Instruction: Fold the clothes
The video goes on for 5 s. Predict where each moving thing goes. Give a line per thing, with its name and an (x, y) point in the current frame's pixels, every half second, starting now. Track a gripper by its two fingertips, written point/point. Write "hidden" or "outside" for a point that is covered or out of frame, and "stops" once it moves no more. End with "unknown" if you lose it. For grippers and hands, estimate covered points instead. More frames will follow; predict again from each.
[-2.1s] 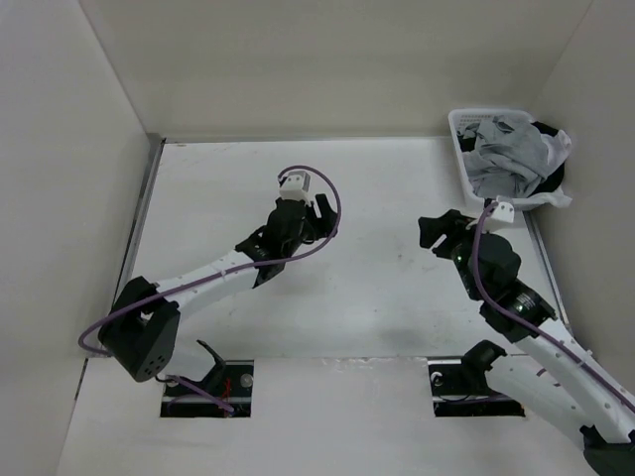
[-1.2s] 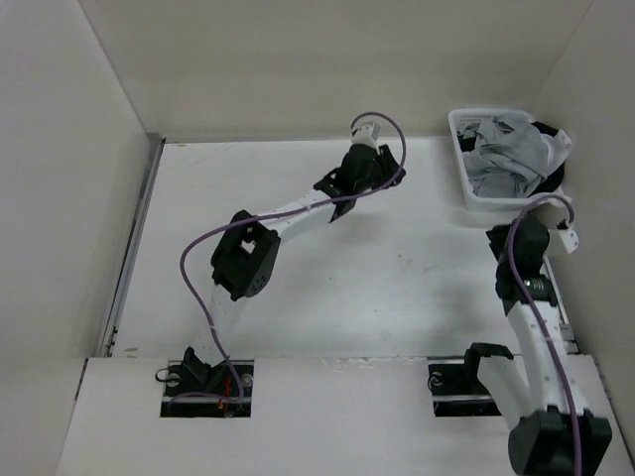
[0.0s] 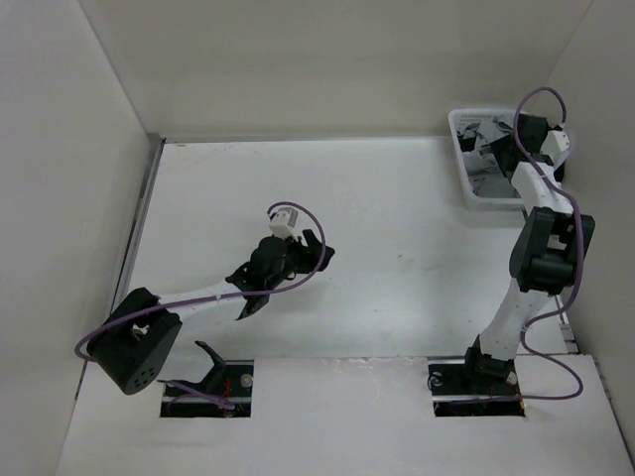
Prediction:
grey tank top: (506, 157) (506, 157) (505, 156) (489, 153) (450, 145) (361, 253) (354, 269) stops
robot's left gripper: (315, 249)/(333, 249) (319, 250)/(336, 250) (321, 255)/(338, 255) (323, 257)/(340, 257) (303, 228)/(319, 223) (274, 228)/(288, 220) (265, 279)/(271, 276) (275, 318)/(286, 313) (282, 314)/(287, 311) (261, 269)/(263, 267) (251, 279)/(253, 278)
robot's right gripper: (500, 148)/(506, 163) (504, 144)/(506, 157) (518, 152)/(518, 159) (516, 160)/(516, 160) (486, 68)/(486, 68) (334, 277)/(341, 278) (376, 256)/(378, 256) (372, 266)/(376, 267) (370, 265)/(376, 267) (392, 253)/(408, 262) (386, 235)/(402, 244)

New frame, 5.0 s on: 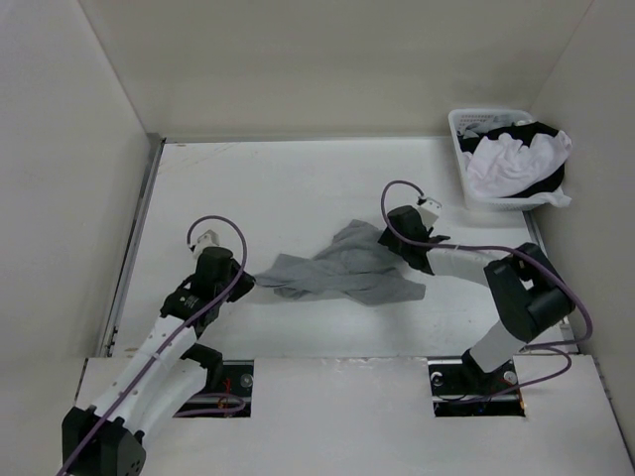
grey tank top: (349, 269) (349, 254) (350, 216) (334, 252) (327, 227) (326, 222) (326, 221) (333, 220) (335, 209) (330, 199) (323, 173)
robot's left gripper: (251, 279)/(253, 278) (255, 251)/(257, 249) (225, 210)/(227, 209) (220, 235)/(222, 233) (233, 255)/(235, 254) (239, 251)/(240, 249) (241, 248)/(242, 247) (241, 228)/(243, 226) (162, 101)/(164, 100) (168, 83)/(170, 82) (198, 76)/(200, 74)
robot's right gripper: (386, 235)/(402, 244) (382, 204)/(382, 204) (411, 165)/(411, 165) (372, 128)/(373, 128) (372, 203)/(372, 204) (372, 274)/(384, 277) (370, 275)/(377, 277) (386, 240)/(386, 240) (531, 123)/(531, 123) (493, 72)/(493, 72) (423, 47)/(423, 47)

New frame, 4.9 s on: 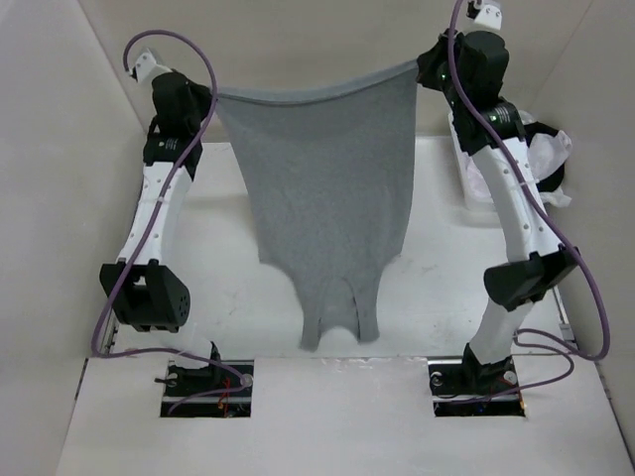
grey tank top: (326, 190) (307, 87) (304, 166) (307, 257) (306, 276) (309, 254) (312, 231) stops
robot's left gripper: (203, 88)/(205, 86) (136, 13)/(138, 11) (181, 171)/(183, 170) (187, 265)/(188, 263) (195, 283)/(197, 281) (212, 217)/(214, 215) (226, 170)/(228, 167) (228, 221)/(235, 214) (224, 265)/(233, 254) (227, 264)/(232, 257) (227, 262)/(229, 258)
robot's right gripper: (421, 55)/(421, 55) outside (414, 177)/(414, 177) (415, 285)/(415, 285) (392, 304)/(392, 304) (401, 216)/(401, 216) (396, 173)/(396, 173) (390, 214)/(390, 214) (389, 261)/(400, 265) (388, 268)/(400, 273) (383, 270)/(395, 275)

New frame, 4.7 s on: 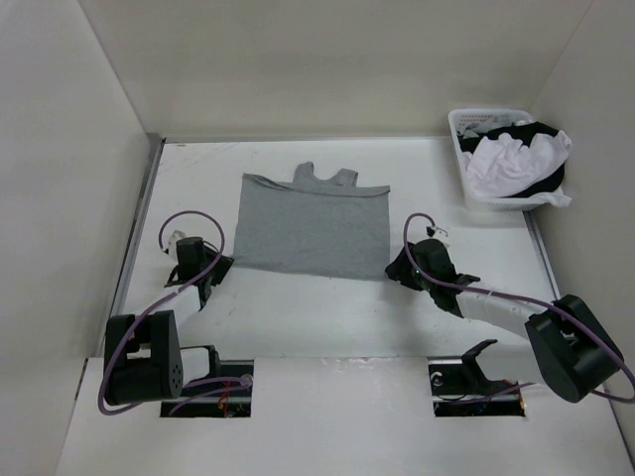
grey tank top: (313, 226) (313, 226) (313, 226) (313, 226) (313, 226) (310, 248) (315, 275) (320, 257) (321, 236) stops
robot's left gripper: (227, 264)/(230, 259) (227, 262)/(230, 256) (224, 263)/(228, 258) (230, 263)/(232, 260) (228, 256)/(229, 254) (202, 202)/(204, 201) (189, 203)/(190, 201) (233, 198)/(234, 197) (230, 174)/(231, 172) (230, 212)/(232, 210) (235, 268)/(236, 266)
robot's right gripper: (387, 268)/(399, 274) (382, 270)/(394, 276) (382, 273)/(390, 277) (383, 274)/(388, 277) (387, 273)/(387, 273) (417, 237)/(417, 237) (444, 225)/(444, 225) (398, 200)/(398, 200) (399, 169)/(399, 169) (410, 199)/(410, 199) (412, 231)/(412, 231)

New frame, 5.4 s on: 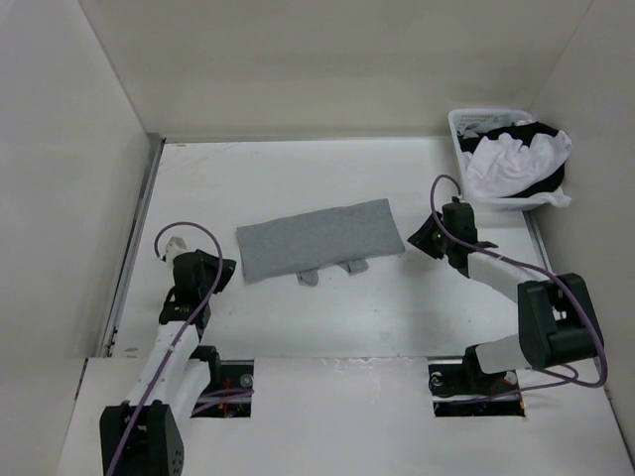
grey tank top: (320, 241) (316, 244) (304, 252) (307, 253) (319, 256) (337, 257) (332, 253) (318, 251) stops
robot's left gripper: (230, 264)/(233, 260) (321, 251)/(326, 249) (290, 269)/(295, 266) (292, 246)/(298, 243) (294, 237)/(300, 234) (300, 239)/(305, 237) (299, 240)/(305, 237) (265, 233)/(270, 229) (262, 243)/(269, 238) (279, 255)/(289, 251) (270, 252)/(279, 248)
robot's right gripper: (409, 239)/(416, 243) (396, 229)/(407, 236) (382, 235)/(395, 243) (369, 246)/(379, 253) (369, 252)/(369, 252) (403, 250)/(403, 250) (380, 223)/(380, 223) (303, 222)/(303, 222) (281, 239)/(293, 241) (314, 233)/(314, 233) (305, 221)/(306, 221)

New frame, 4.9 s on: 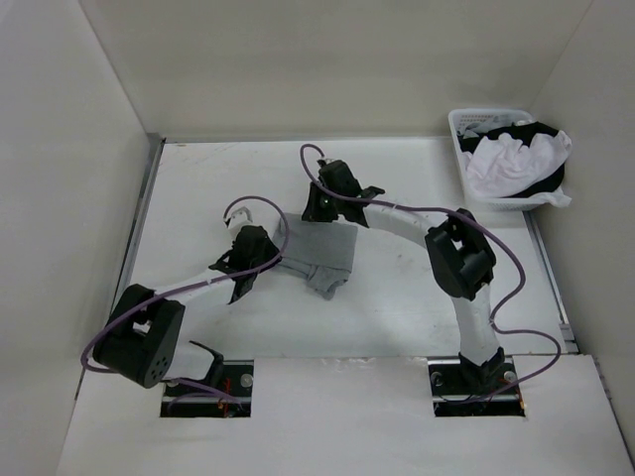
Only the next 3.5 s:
robot's left gripper: (269, 253)/(278, 249) (271, 257)/(277, 253) (268, 266)/(275, 262) (290, 227)/(295, 224) (276, 222)/(279, 218) (264, 226)/(273, 218) (209, 260)/(225, 244) (208, 270)/(224, 254)
robot's right gripper: (303, 219)/(305, 219) (313, 223)/(314, 223) (321, 215)/(323, 216) (333, 234)/(333, 234) (337, 263)/(338, 263) (335, 234)/(350, 236) (394, 219)/(419, 228) (405, 221)/(429, 234)

